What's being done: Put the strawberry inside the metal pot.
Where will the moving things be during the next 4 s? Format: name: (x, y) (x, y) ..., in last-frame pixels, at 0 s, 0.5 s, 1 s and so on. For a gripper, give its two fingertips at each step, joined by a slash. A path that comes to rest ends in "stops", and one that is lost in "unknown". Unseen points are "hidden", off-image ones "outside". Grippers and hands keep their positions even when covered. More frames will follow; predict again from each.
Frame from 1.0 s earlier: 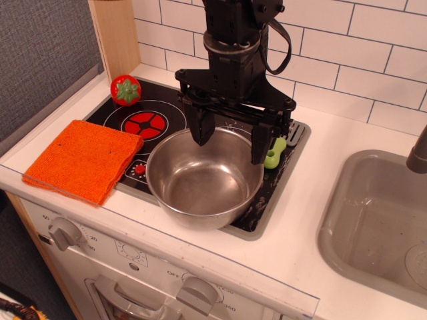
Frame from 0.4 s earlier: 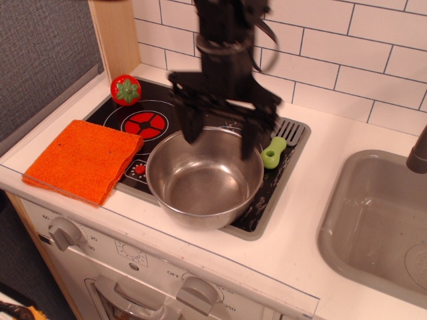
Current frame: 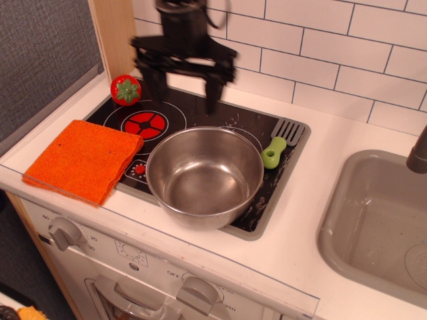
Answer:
red toy strawberry: (125, 90) (125, 90) (125, 90) (122, 89) (126, 85) (125, 81) (146, 66) (195, 114) (224, 165)
black robot gripper: (158, 101)/(211, 113) (135, 89)/(183, 93) (105, 84)/(150, 83) (99, 100)/(143, 98) (110, 107)/(147, 105) (108, 102)/(144, 100) (128, 87)/(168, 88) (169, 133)/(215, 139) (194, 177)/(248, 188)

